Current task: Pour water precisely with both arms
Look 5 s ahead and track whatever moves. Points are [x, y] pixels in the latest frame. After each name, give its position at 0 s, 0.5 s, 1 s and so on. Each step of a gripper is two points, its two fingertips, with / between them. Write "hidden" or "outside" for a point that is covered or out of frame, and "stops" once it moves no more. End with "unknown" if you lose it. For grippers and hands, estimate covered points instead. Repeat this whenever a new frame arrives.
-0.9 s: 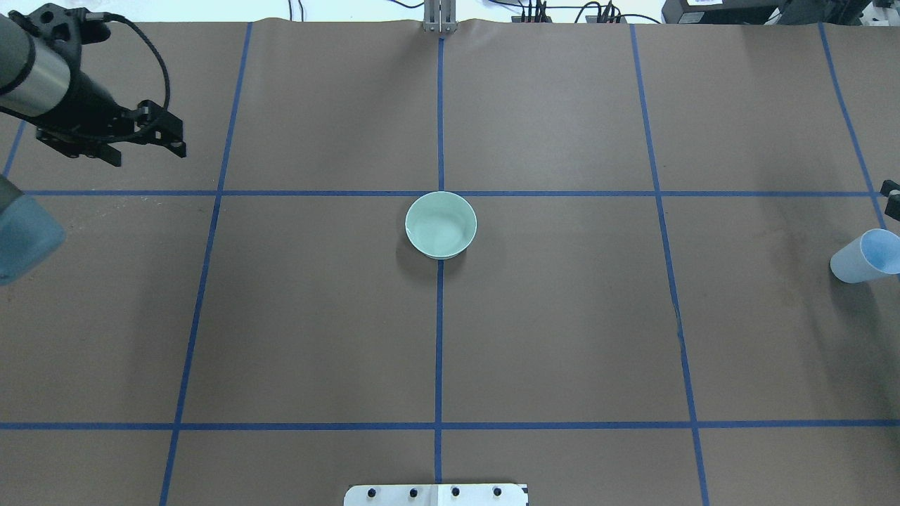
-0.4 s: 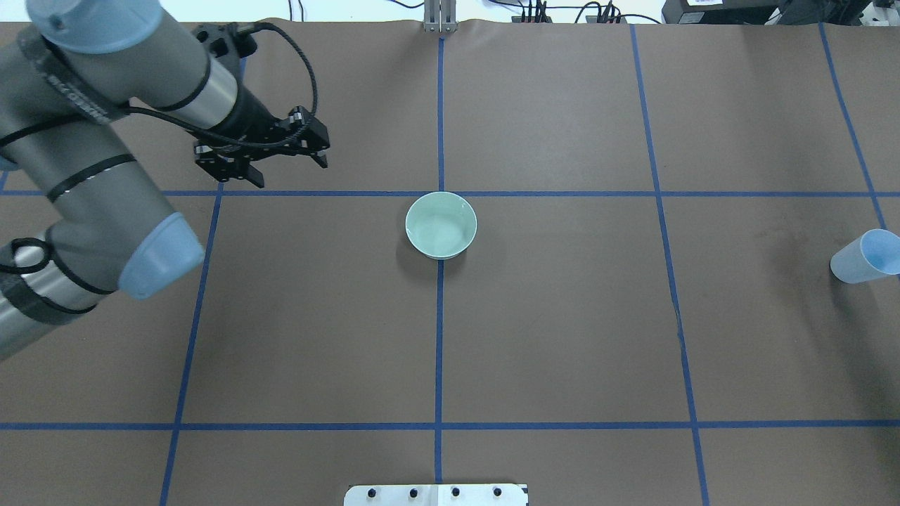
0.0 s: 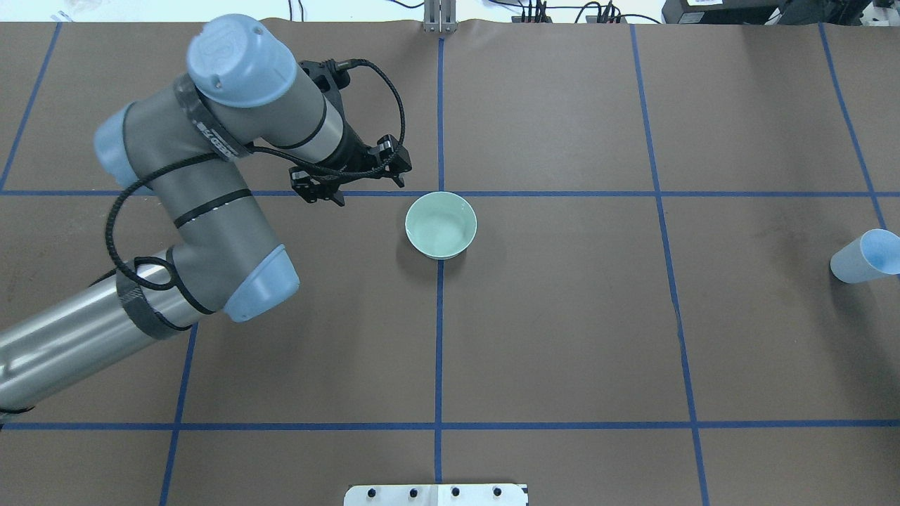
pale green bowl: [440, 225] [440, 225] [443, 217] [447, 208] [450, 199] [339, 170] [183, 176] [92, 218] [68, 237] [64, 244] [64, 249]
robot's left gripper: [344, 199]/[399, 182] [384, 220]/[433, 205] [387, 238]/[433, 225] [404, 237]/[417, 234] [417, 214]/[418, 213] [333, 168]/[335, 167] [153, 174]/[155, 174] [57, 224]/[59, 224] [42, 240]/[44, 240] [40, 245]/[41, 245] [35, 251]/[38, 251]

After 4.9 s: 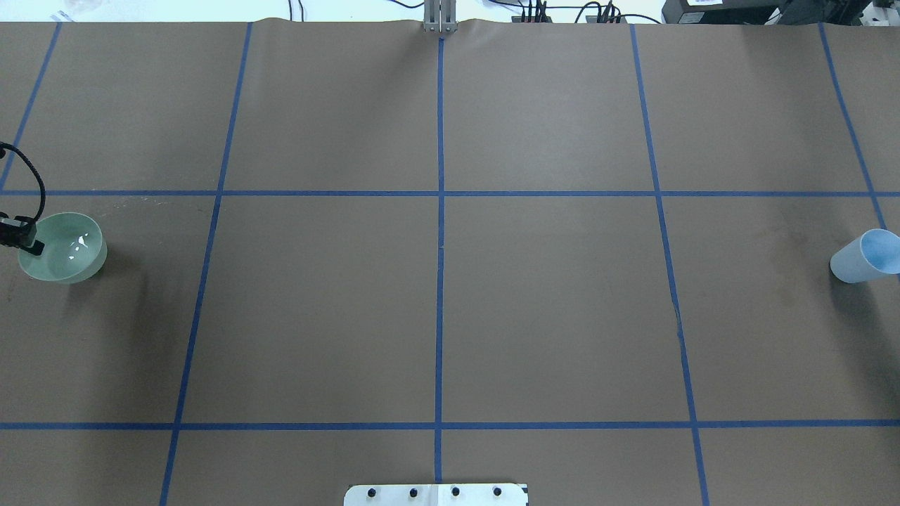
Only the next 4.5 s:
robot's left gripper: [36, 250]/[38, 250] [29, 253]/[40, 253] [11, 236]/[58, 238] outside outside outside outside outside outside outside

